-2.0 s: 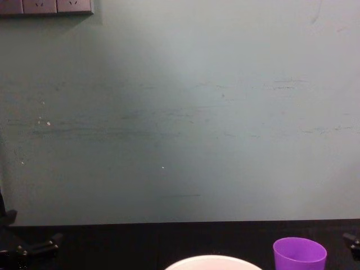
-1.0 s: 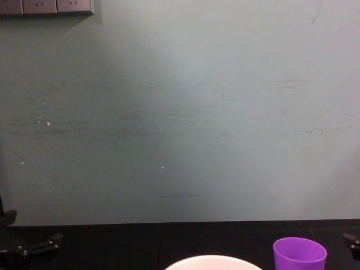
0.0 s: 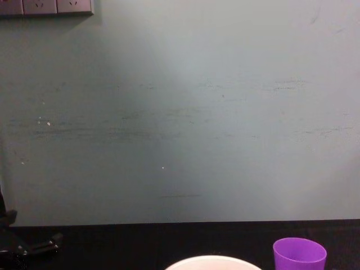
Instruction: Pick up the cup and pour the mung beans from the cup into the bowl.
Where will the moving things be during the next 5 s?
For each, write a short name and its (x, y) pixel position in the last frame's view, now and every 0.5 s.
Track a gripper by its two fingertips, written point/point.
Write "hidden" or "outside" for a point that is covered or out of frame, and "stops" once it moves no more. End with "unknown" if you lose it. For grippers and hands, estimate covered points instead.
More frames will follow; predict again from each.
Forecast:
purple plastic cup: (300, 262) (300, 262) (300, 262) (300, 262) (300, 262) (300, 262) (300, 262) (301, 262) (305, 248) (313, 222) (330, 156)
robot's right gripper: outside outside/(340, 265) outside/(323, 257) (276, 269)/(311, 252) (269, 268)/(304, 249) (270, 264)/(305, 245) (269, 265)/(304, 246) (273, 262)/(300, 247) (273, 262)/(300, 248) (283, 209)/(310, 193) (300, 141)/(328, 130)

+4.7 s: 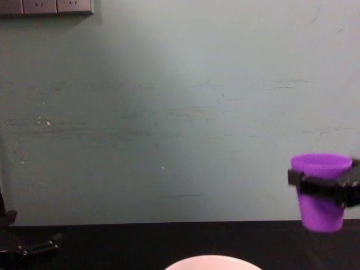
purple plastic cup: (322, 191) (331, 152) (332, 145) stops
robot's right gripper: (290, 179)/(318, 166) (301, 128)/(330, 118) stops

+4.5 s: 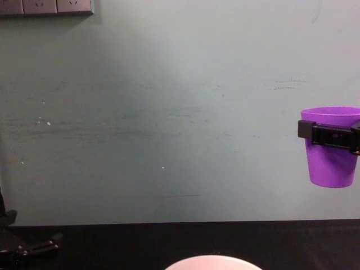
purple plastic cup: (332, 146) (332, 146) (332, 146) (332, 146) (332, 146) (332, 146) (332, 146) (329, 134) (299, 148) (277, 182) (274, 193)
robot's right gripper: (301, 129)/(330, 119) (301, 129)/(330, 119) (301, 129)/(330, 119) (301, 129)/(330, 119) (301, 129)/(330, 119) (301, 129)/(330, 119) (301, 129)/(330, 119) (298, 118)/(327, 107) (269, 138)/(295, 122) (248, 190)/(265, 155) (256, 216)/(260, 170)

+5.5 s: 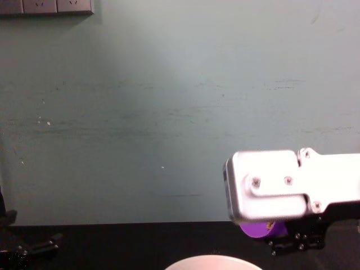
purple plastic cup: (272, 209) (266, 215) (261, 218) (259, 216) (259, 214) (260, 212) (264, 212) (275, 200) (295, 180) (306, 182) (310, 200)
mung beans: (271, 226) hidden hidden (253, 234) (247, 240) hidden hidden hidden hidden hidden hidden
robot's right gripper: (260, 237)/(252, 188) (257, 242)/(243, 194) (256, 251)/(237, 205) (255, 247)/(234, 203) (255, 242)/(230, 201) (258, 240)/(228, 204) (260, 239)/(227, 206) (270, 229)/(251, 185) (274, 189)/(287, 145) (279, 168)/(308, 146) (279, 188)/(307, 172)

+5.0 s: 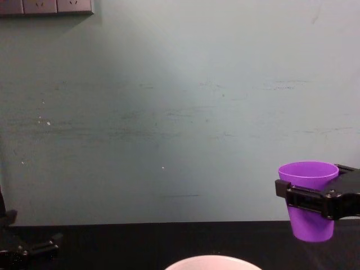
purple plastic cup: (310, 200) (309, 199) (310, 205) (307, 224) (301, 248) (297, 256) (299, 259) stops
robot's right gripper: (279, 188)/(307, 172) (278, 187)/(307, 170) (280, 193)/(307, 176) (279, 210)/(304, 194) (274, 236)/(299, 220) (270, 252)/(295, 236) (272, 256)/(296, 241) (268, 259)/(300, 238) (268, 251)/(301, 231) (275, 219)/(311, 201) (301, 203)/(344, 187)

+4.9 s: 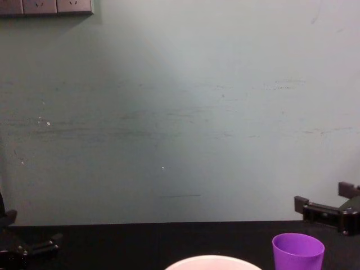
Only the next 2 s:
robot's right gripper: (296, 204)/(337, 189) (323, 200)/outside (329, 202)/outside stops

